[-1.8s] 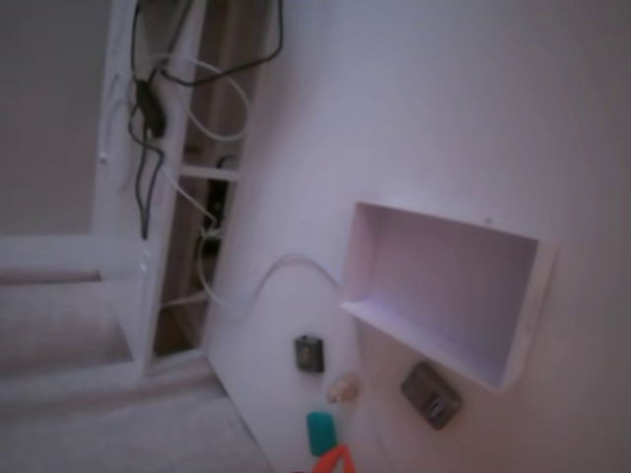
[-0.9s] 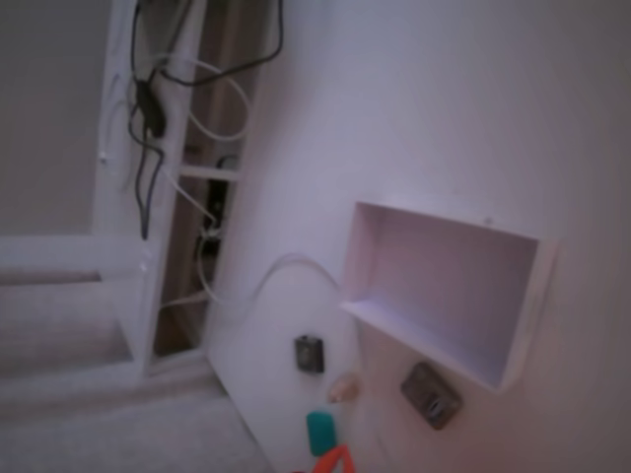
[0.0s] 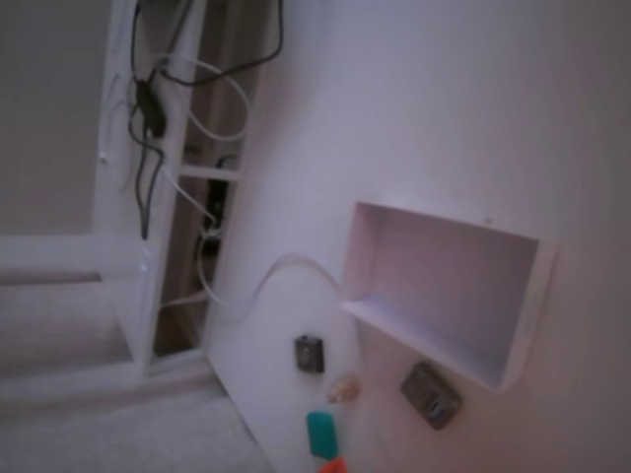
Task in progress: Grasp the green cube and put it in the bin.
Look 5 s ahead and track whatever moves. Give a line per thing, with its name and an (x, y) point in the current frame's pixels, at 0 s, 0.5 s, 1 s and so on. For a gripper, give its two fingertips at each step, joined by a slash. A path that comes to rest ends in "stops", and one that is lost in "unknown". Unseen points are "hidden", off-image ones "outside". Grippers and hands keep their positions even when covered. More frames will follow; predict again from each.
green rounded block: (322, 436) (322, 436) (322, 436) (322, 436) (322, 436) (322, 436) (324, 436) (327, 435) (329, 434) (311, 425) (292, 415)
orange gripper: (337, 459)/(341, 458) outside outside (299, 444)/(324, 439) (307, 431)/(334, 426) (311, 429)/(339, 424) (317, 428)/(344, 424) (320, 426)/(344, 422) (319, 426)/(341, 422) (302, 417)/(322, 413) (284, 408)/(303, 404)

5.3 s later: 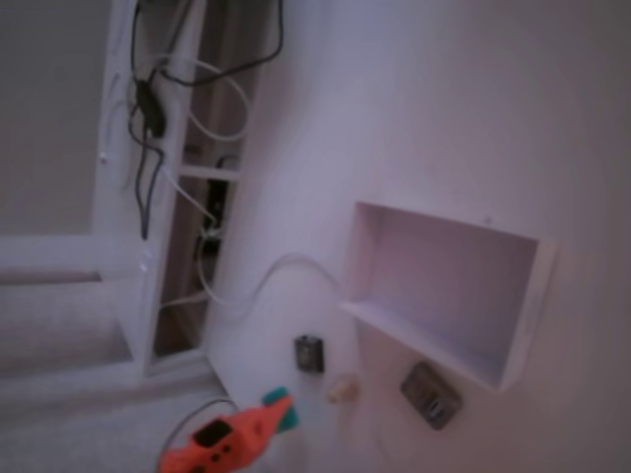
green rounded block: (281, 410) (269, 336) (349, 280) (391, 261) (408, 239) stops
orange gripper: (273, 403)/(292, 398) (252, 327)/(287, 329) (324, 265)/(374, 283) (334, 268)/(392, 292) (224, 327)/(285, 329) (195, 404)/(253, 392) (254, 469)/(312, 460) (312, 448)/(343, 450) (341, 452)/(345, 452) stops

